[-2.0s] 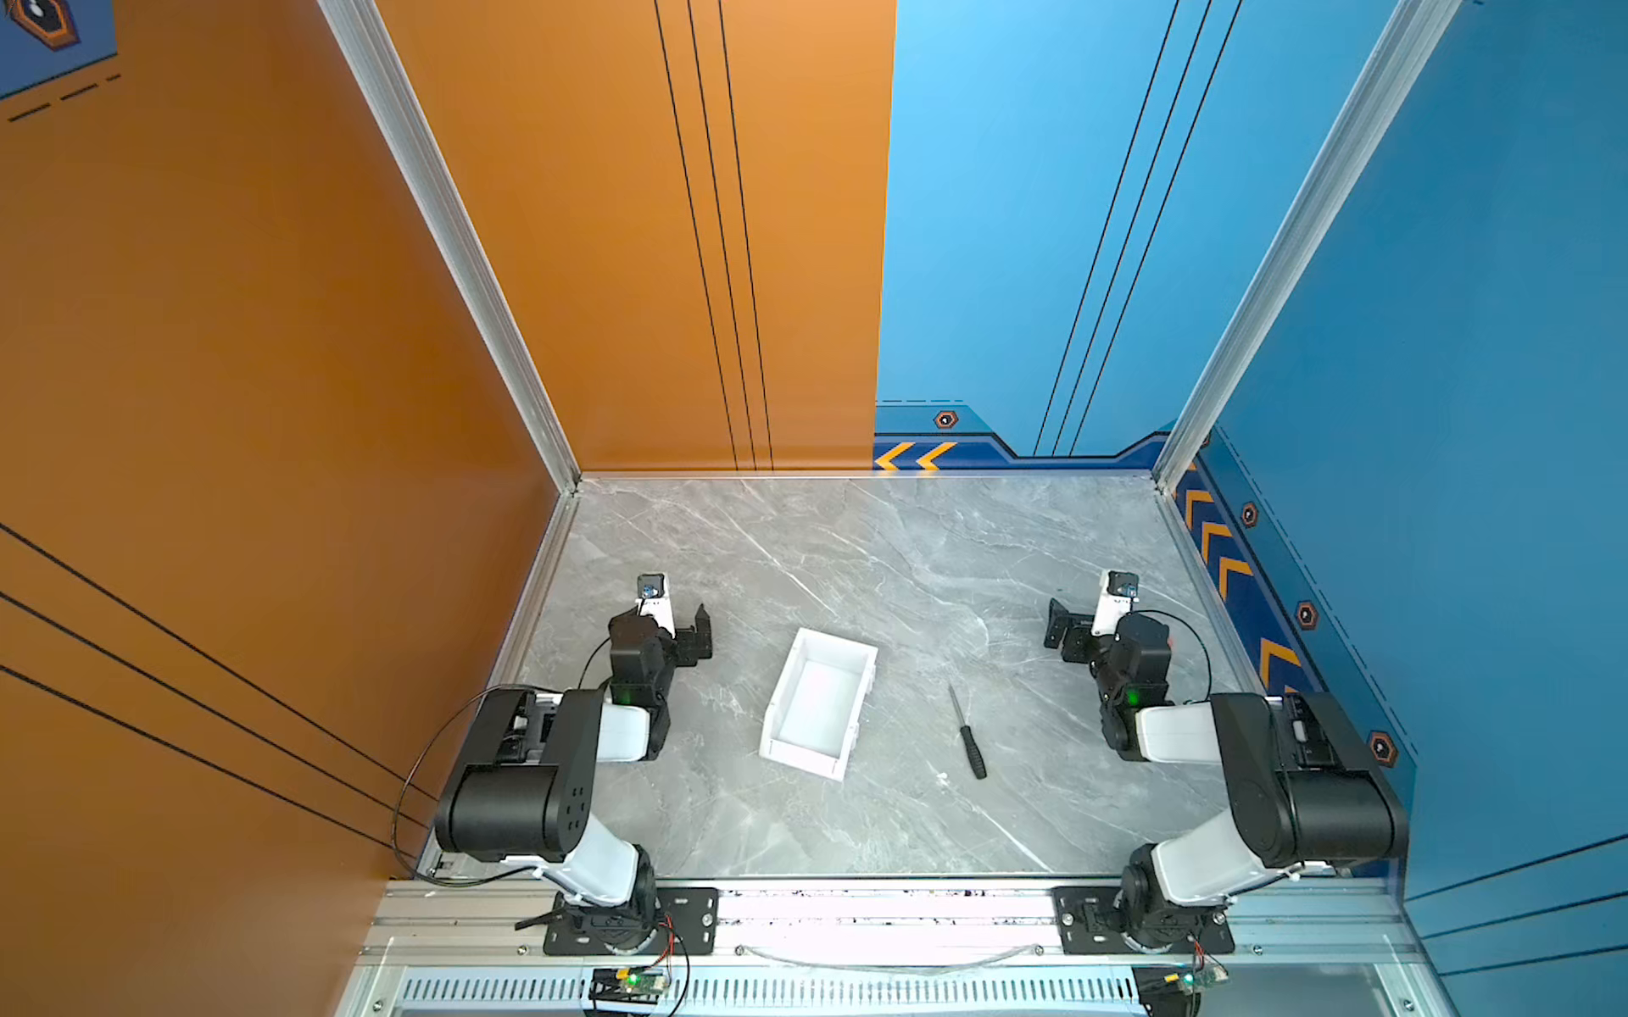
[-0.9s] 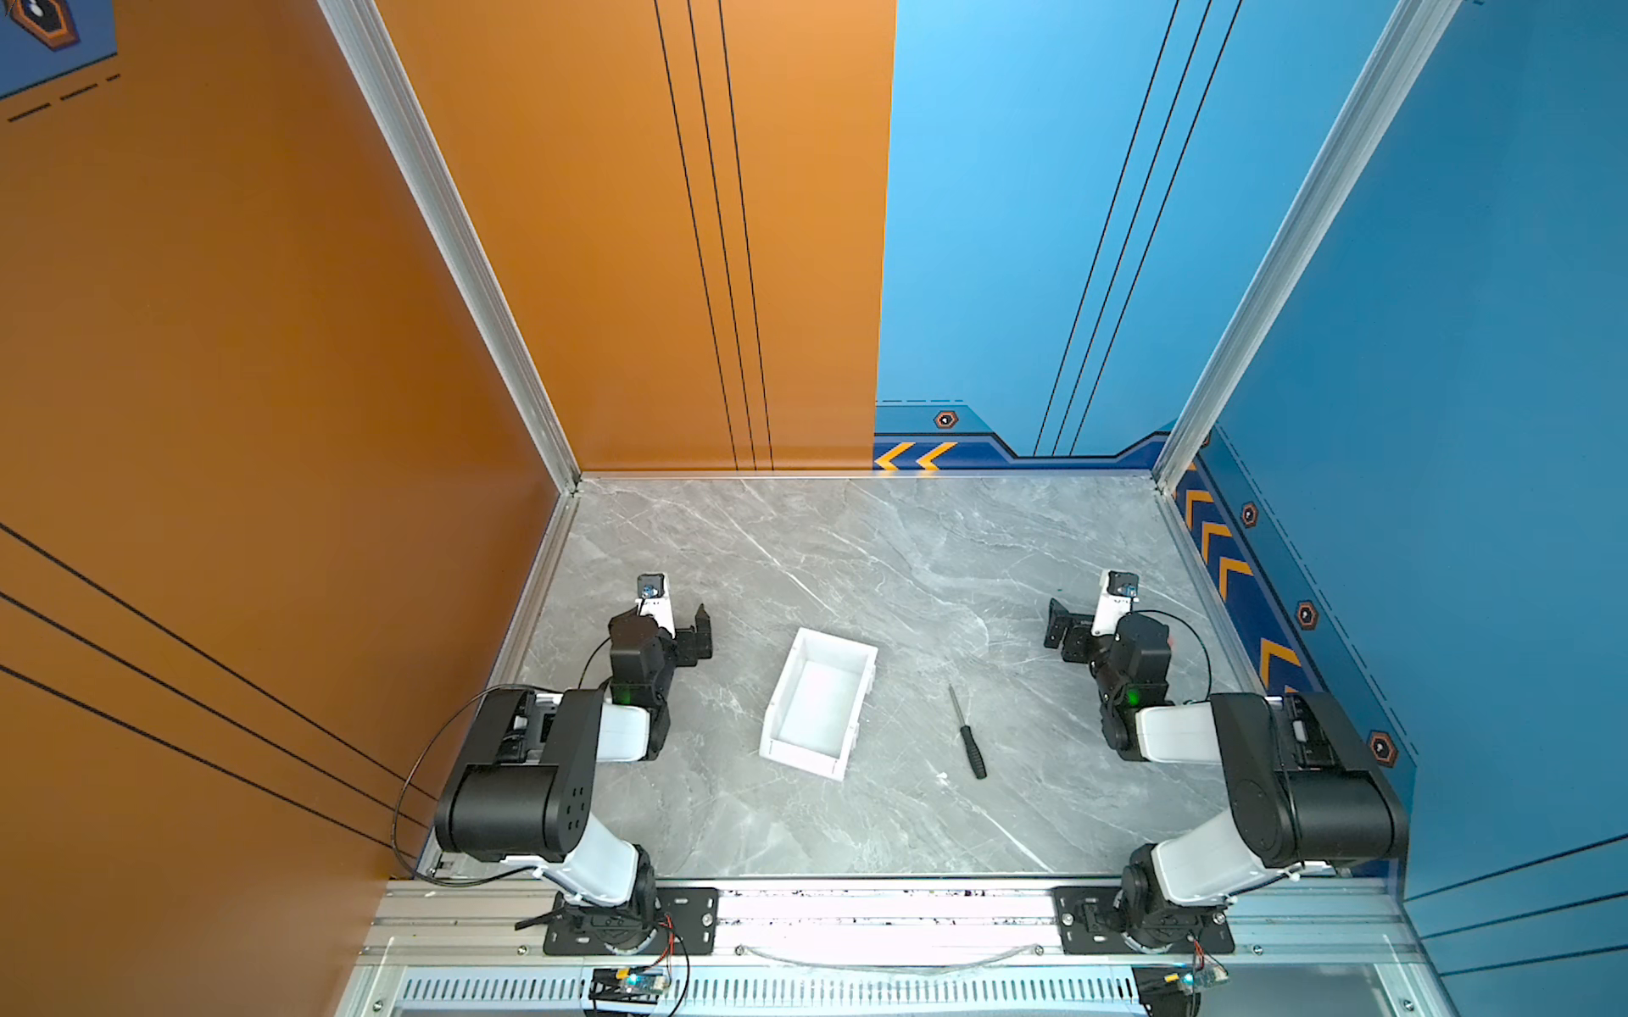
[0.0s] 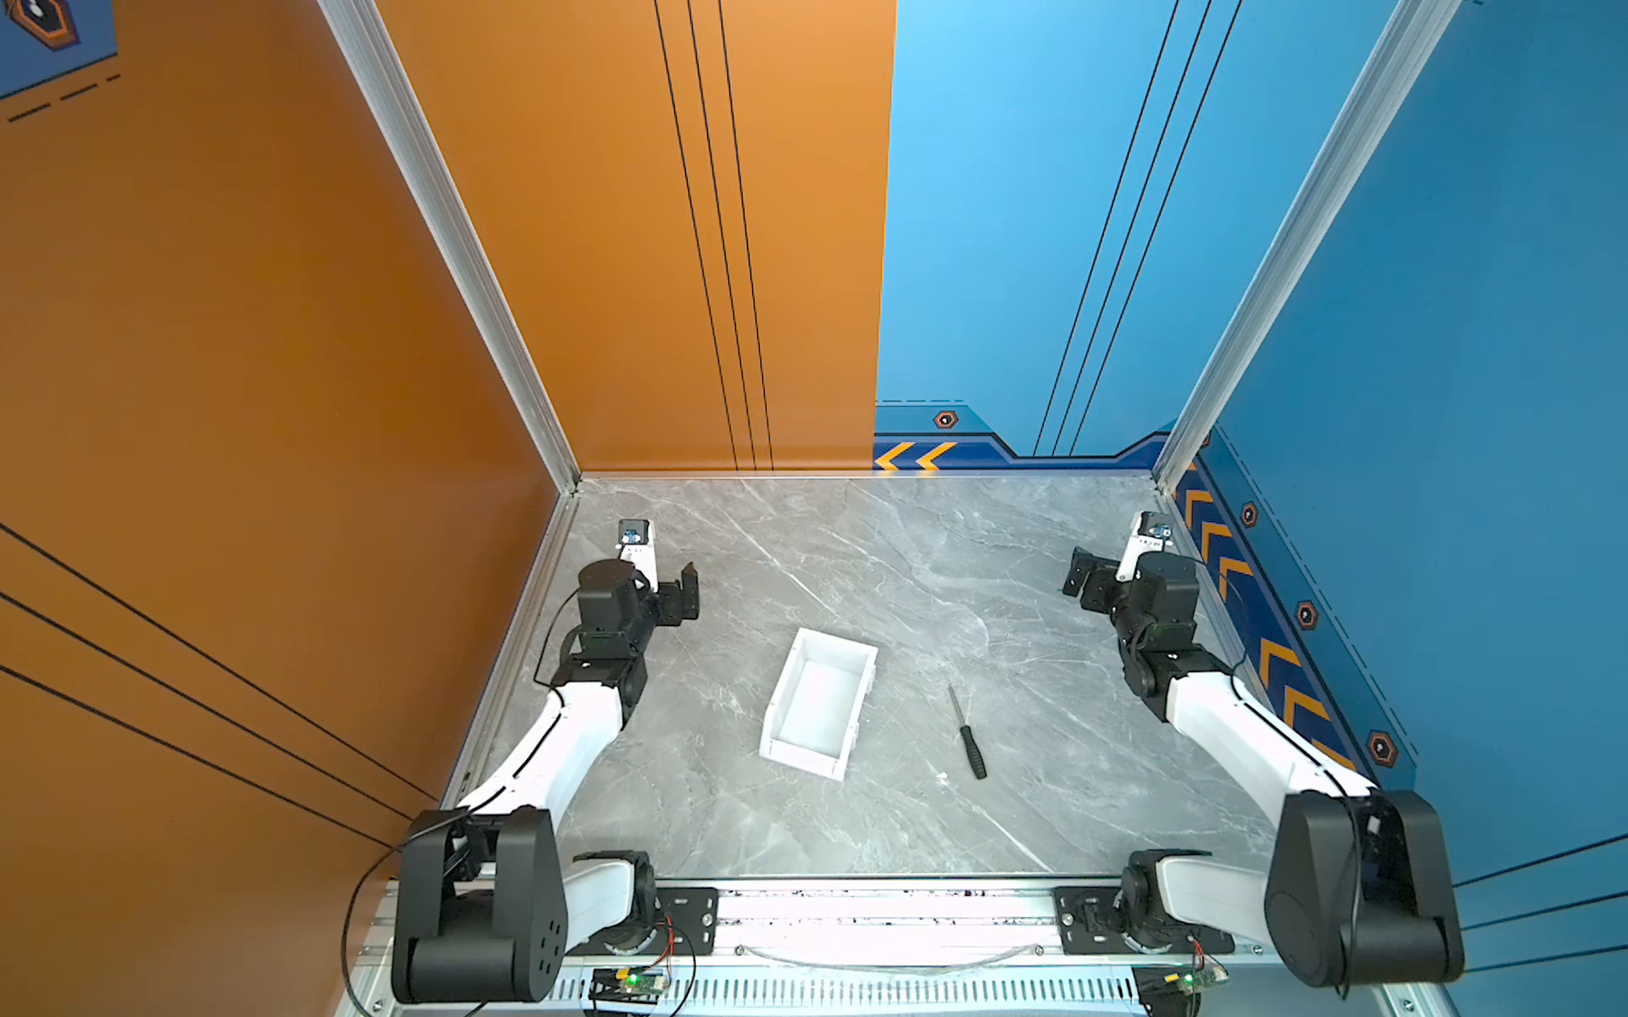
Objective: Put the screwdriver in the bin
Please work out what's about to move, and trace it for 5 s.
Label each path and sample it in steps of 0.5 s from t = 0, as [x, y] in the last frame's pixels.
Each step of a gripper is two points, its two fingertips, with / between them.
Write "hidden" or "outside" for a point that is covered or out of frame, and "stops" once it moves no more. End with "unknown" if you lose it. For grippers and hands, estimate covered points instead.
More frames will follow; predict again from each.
left gripper: [618, 567]/[689, 564] [623, 621]/[691, 625] [631, 651]/[697, 661] stops
right gripper: [1076, 549]/[1145, 562] [1038, 629]/[1106, 636] [987, 709]/[1049, 707] [961, 755]/[1014, 747] [954, 766]/[1003, 758] [961, 762]/[989, 756] [968, 758]/[988, 753] [933, 727]/[954, 724] [854, 723]/[874, 721] [826, 726]/[846, 724] [810, 725]/[830, 725]

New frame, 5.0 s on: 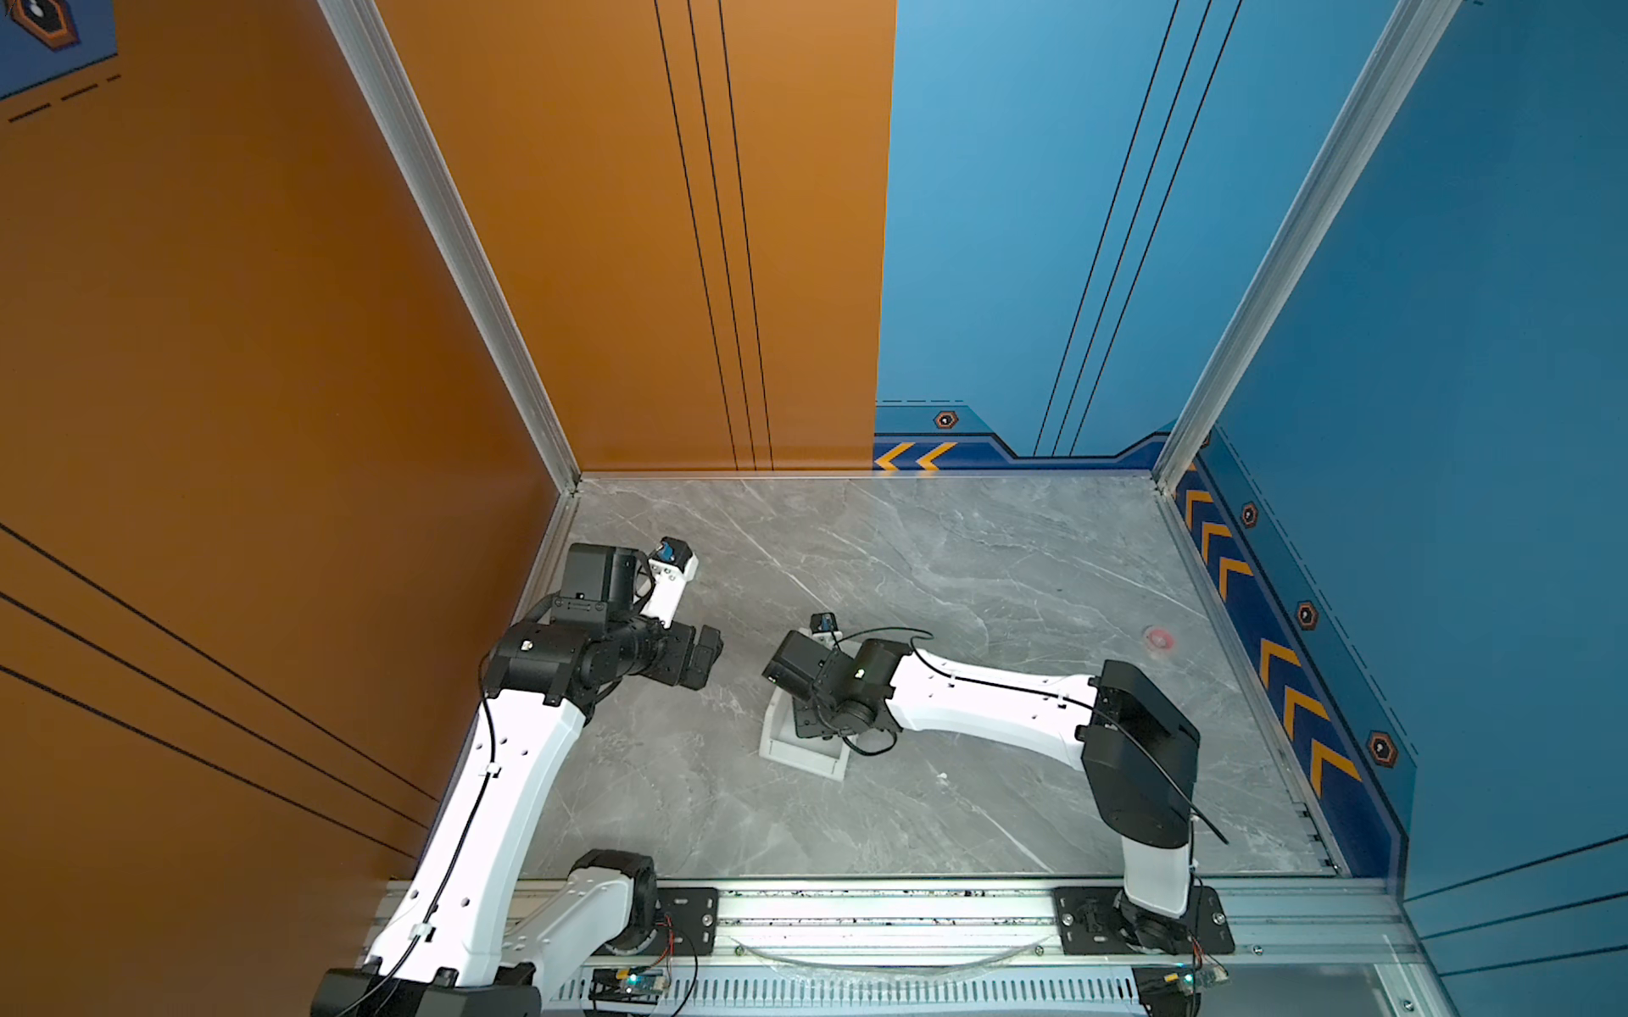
left gripper: [641, 653]/[707, 664] [641, 653]/[707, 664] [641, 653]/[707, 664] [626, 636]/[695, 641] [600, 606]/[675, 602] [590, 621]/[660, 609] [597, 618]/[663, 606] [612, 608]/[678, 601] [624, 610]/[688, 605] [633, 608]/[700, 605] [648, 607]/[714, 610]
right gripper: [809, 725]/[829, 725] [806, 728]/[827, 728] [802, 731]/[833, 731] [838, 691]/[887, 691] [903, 624]/[970, 621] [1006, 618]/[1073, 628] [1058, 614]/[1122, 628] [1088, 615]/[1149, 634] [1064, 593]/[1127, 606] stops

